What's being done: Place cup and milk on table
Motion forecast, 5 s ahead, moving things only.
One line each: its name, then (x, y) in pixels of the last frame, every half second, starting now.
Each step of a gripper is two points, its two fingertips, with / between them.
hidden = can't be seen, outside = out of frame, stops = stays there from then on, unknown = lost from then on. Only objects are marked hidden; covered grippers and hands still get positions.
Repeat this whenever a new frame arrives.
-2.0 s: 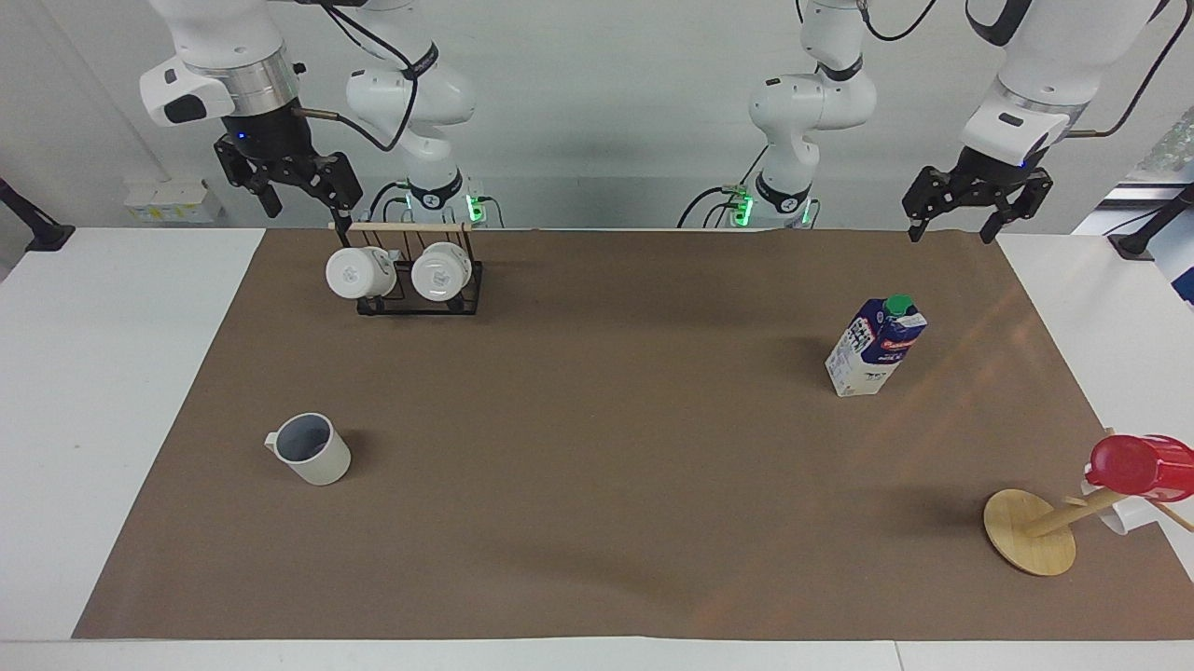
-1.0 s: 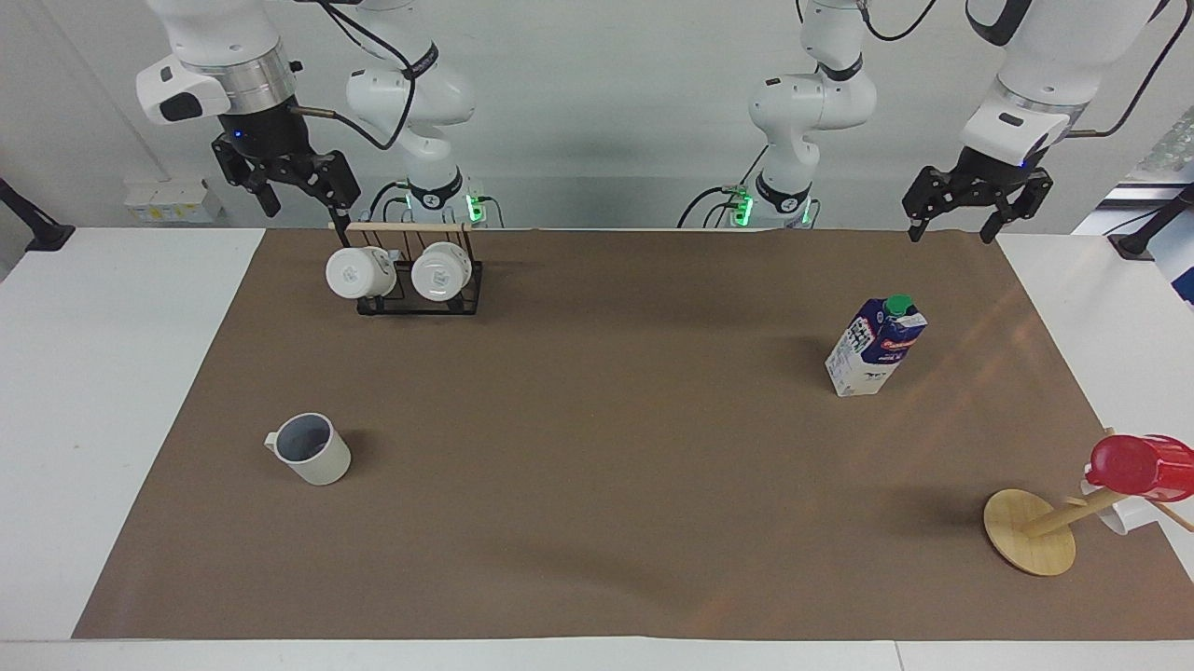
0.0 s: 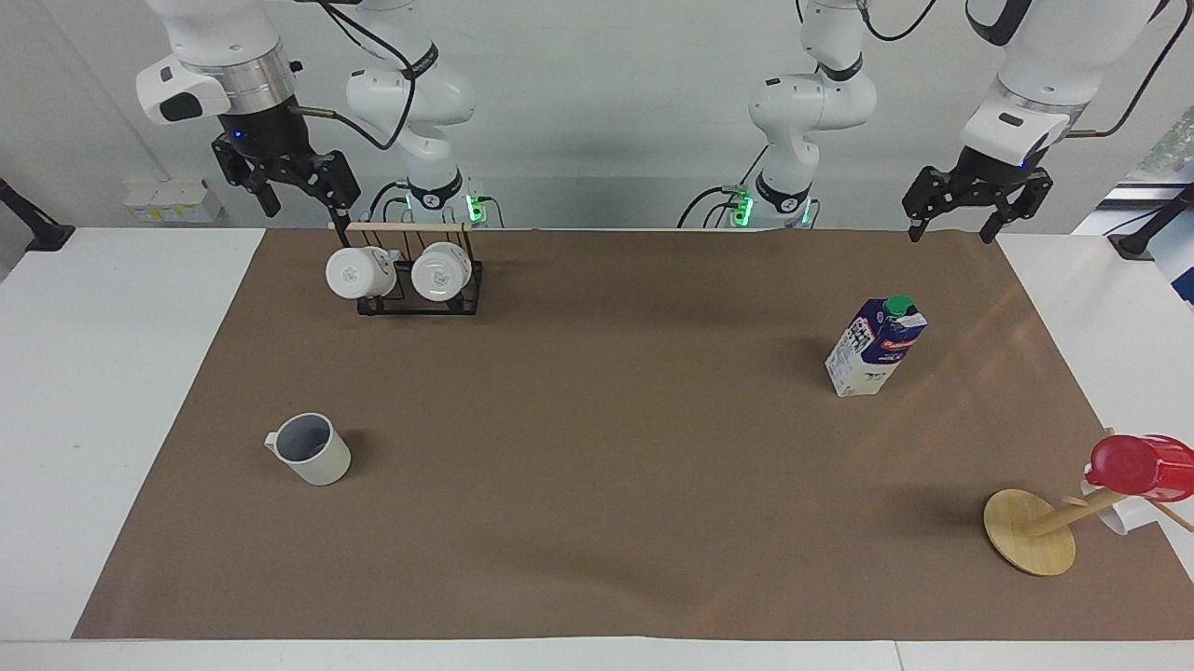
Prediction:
robot's right gripper: (276, 213)/(341, 227) (275, 213)/(341, 227) (271, 213)/(336, 227) (271, 213)/(336, 227) (271, 213)/(336, 227) (271, 213)/(336, 227) (271, 213)/(336, 227) (262, 212)/(327, 228) (258, 212)/(322, 228) (255, 216)/(318, 232) (254, 233)/(318, 249)

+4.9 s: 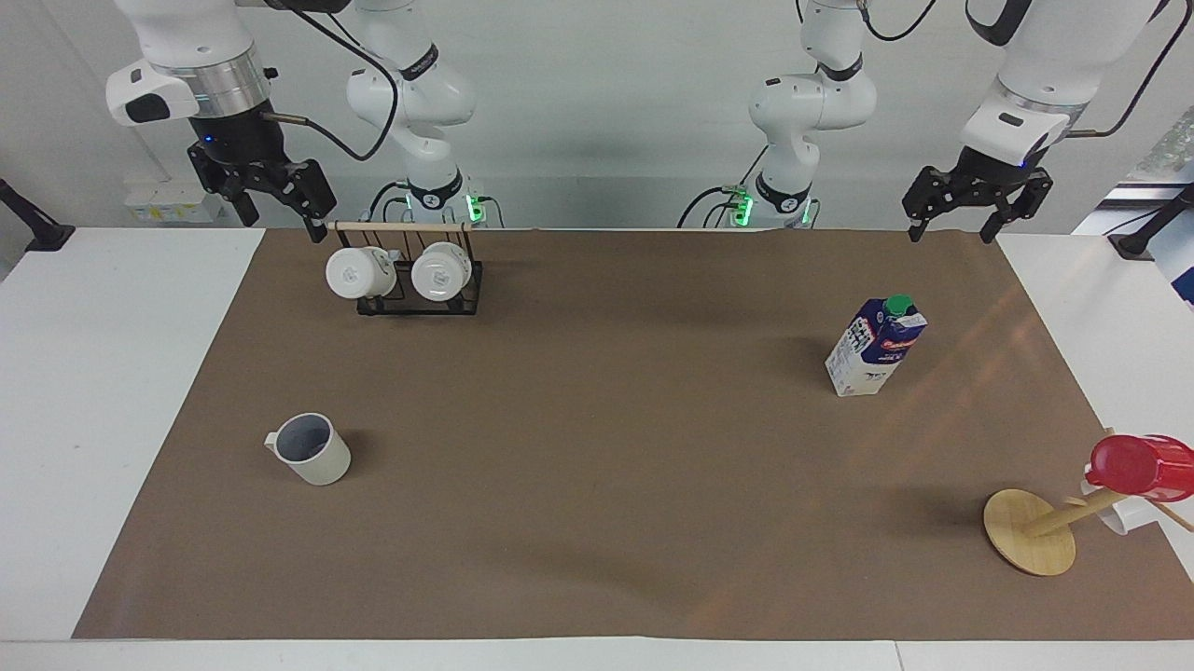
white mug with dark interior: (310, 449) (310, 449) (310, 449) (310, 449) (310, 449) (310, 449) (310, 449) (315, 443) (336, 424) (417, 392) (511, 355)
robot's right gripper: (254, 223)/(318, 238) (261, 276)/(324, 291) (284, 345)/(344, 359) (305, 389)/(361, 402) (323, 421)/(376, 433) (317, 432)/(372, 440) (319, 440)/(368, 444) (341, 444)/(348, 445) (350, 426)/(353, 426) (440, 389)/(443, 389) (544, 350)/(547, 350)

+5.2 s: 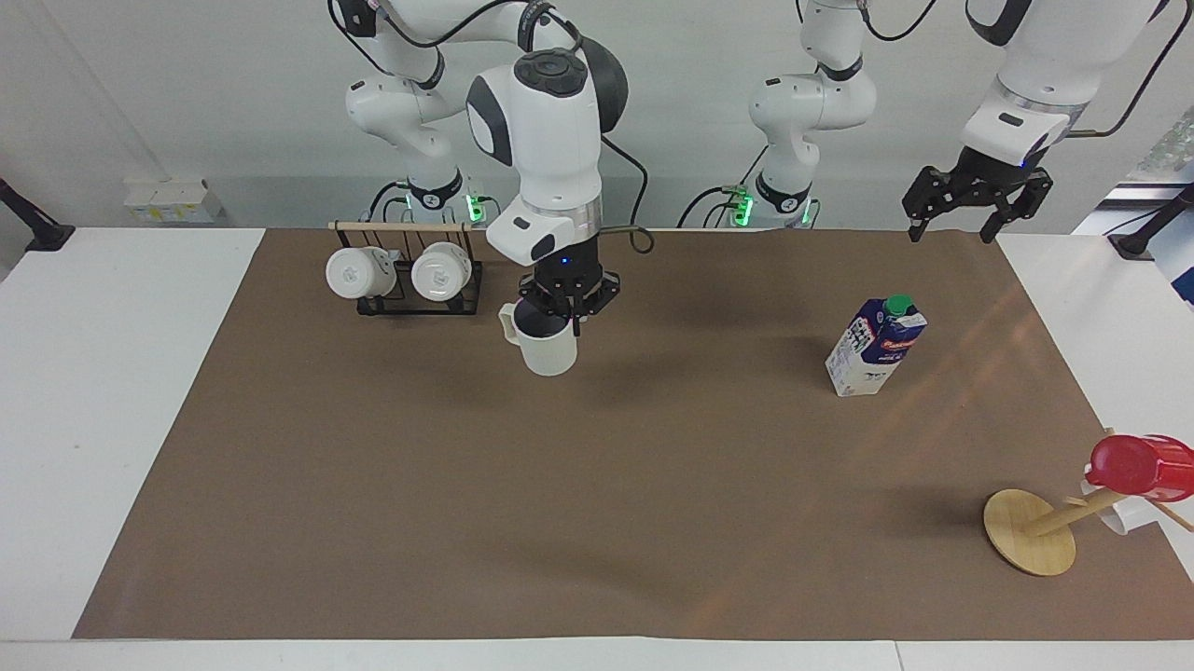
white mug with dark interior: (541, 339) (587, 334) (650, 338) (676, 347) (683, 350) stops
robot's left gripper: (917, 239)/(984, 239) (917, 239)/(984, 239) (917, 239)/(984, 239) (917, 239)/(984, 239) (917, 239)/(984, 239) (917, 239)/(984, 239) (917, 239)/(984, 239) (917, 238)/(983, 238) (915, 237)/(982, 237) (883, 292)/(942, 292) (868, 316)/(922, 317)
robot's right gripper: (569, 334)/(572, 334) (616, 330)/(619, 329) (677, 331)/(680, 331) (701, 341)/(703, 340) (709, 338)/(711, 338) (701, 339)/(721, 336) (678, 333)/(733, 324) (559, 295)/(624, 292) (345, 247)/(412, 255) (252, 231)/(313, 248) (265, 215)/(326, 231)

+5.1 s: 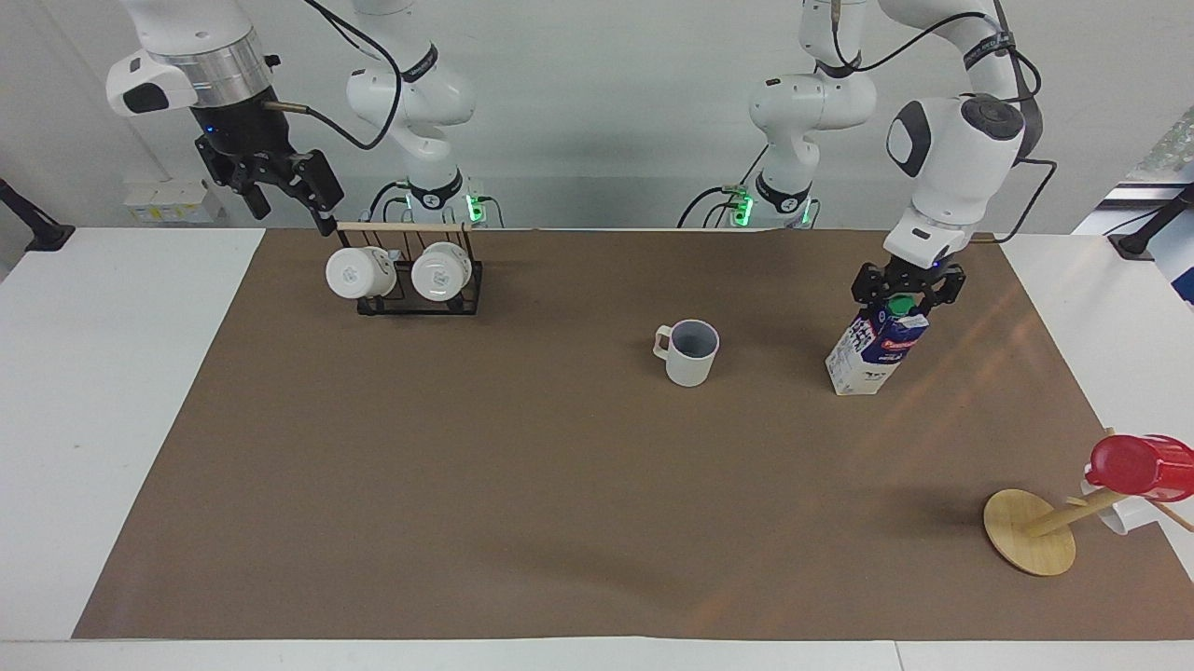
blue and white milk carton: (875, 347) (879, 347) (874, 343) (823, 334) (771, 330) (761, 334) (755, 341) stops
robot's left gripper: (868, 317)/(922, 318) (877, 321)/(914, 321) (889, 321)/(912, 321) (825, 312)/(848, 310) (764, 302)/(785, 299) (762, 313)/(783, 310) (756, 322)/(777, 320) (743, 321)/(784, 317) (748, 292)/(802, 288) (834, 246)/(895, 244) (890, 213)/(953, 208)

